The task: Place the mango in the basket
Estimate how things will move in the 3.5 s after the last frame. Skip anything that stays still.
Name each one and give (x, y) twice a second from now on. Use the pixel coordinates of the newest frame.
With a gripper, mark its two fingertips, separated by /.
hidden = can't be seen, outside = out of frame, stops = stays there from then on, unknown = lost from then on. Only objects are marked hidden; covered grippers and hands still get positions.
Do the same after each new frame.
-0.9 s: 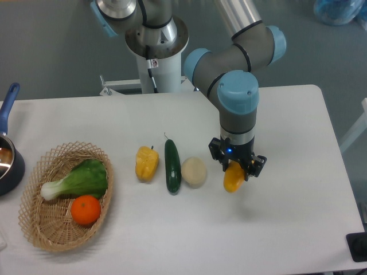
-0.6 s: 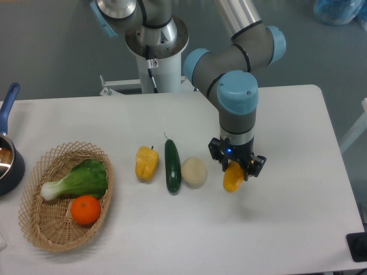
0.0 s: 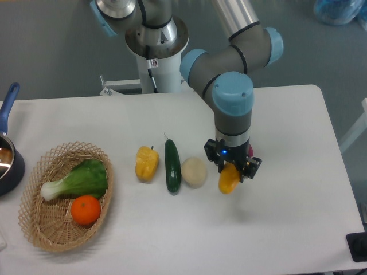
yellow mango: (229, 177) (189, 180) (112, 181) (58, 203) (45, 211) (51, 214) stops
gripper: (246, 173)/(237, 170) (206, 180)/(197, 176) (123, 183)/(114, 176) (61, 225)/(53, 215) (47, 220)/(35, 202) (52, 218)/(34, 194) (148, 192)/(118, 177) (255, 165)/(223, 154)

